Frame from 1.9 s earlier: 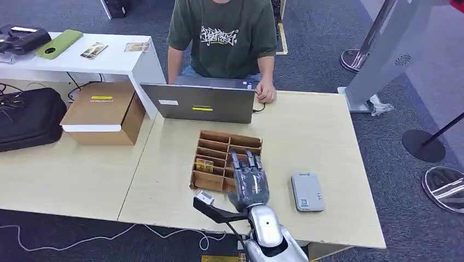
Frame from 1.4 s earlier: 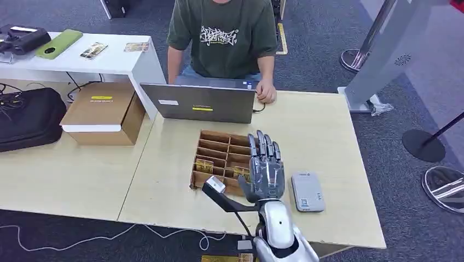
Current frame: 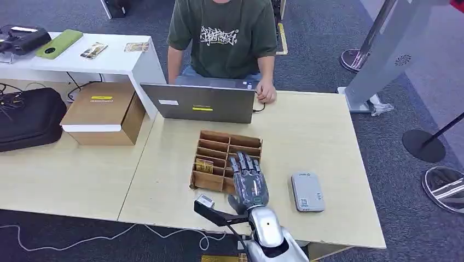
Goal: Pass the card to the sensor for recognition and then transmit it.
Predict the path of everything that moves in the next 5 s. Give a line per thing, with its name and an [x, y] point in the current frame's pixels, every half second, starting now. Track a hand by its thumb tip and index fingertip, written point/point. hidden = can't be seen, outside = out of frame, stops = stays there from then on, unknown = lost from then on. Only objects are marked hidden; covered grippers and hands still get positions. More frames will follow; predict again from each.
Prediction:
robot hand: [231, 195]/[232, 157] [235, 188]/[233, 170] [237, 187]/[234, 171] [236, 188]/[235, 166] [234, 190]/[236, 157] [233, 193]/[236, 153] [235, 197]/[236, 157] [236, 201]/[236, 160] [236, 204]/[236, 164] [237, 204]/[238, 164] [238, 202]/[240, 162]

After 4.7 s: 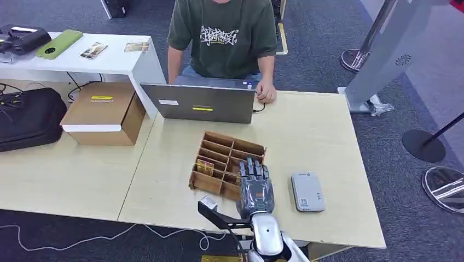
robot hand: [239, 202]/[241, 161] [237, 203]/[239, 162] [238, 205]/[239, 165] [238, 203]/[240, 163] [240, 196]/[240, 171] [238, 200]/[240, 163] [238, 202]/[241, 161] [239, 202]/[241, 161] [243, 193]/[243, 173] [242, 190]/[242, 177] [245, 186]/[244, 174]

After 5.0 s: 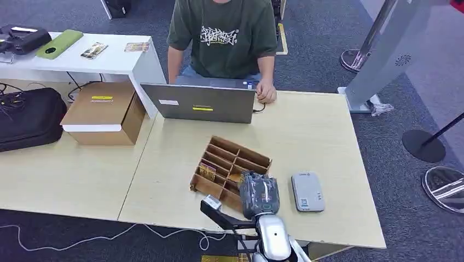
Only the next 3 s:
yellow printed card: [246, 182] [275, 156] [327, 150] [324, 112] [295, 77] [274, 59] hidden
robot hand: [245, 186]/[244, 174] [272, 157]/[277, 148] [327, 147]/[338, 142] [324, 109]/[337, 103] [293, 76]/[304, 67] [270, 60]/[278, 47] [258, 65]/[272, 28]
human hand: [257, 90]/[260, 100] [257, 90]/[260, 100] [263, 75]/[265, 82] [268, 69]/[275, 75] [265, 69]/[274, 71] [258, 64]/[266, 63] [248, 58]/[253, 61]

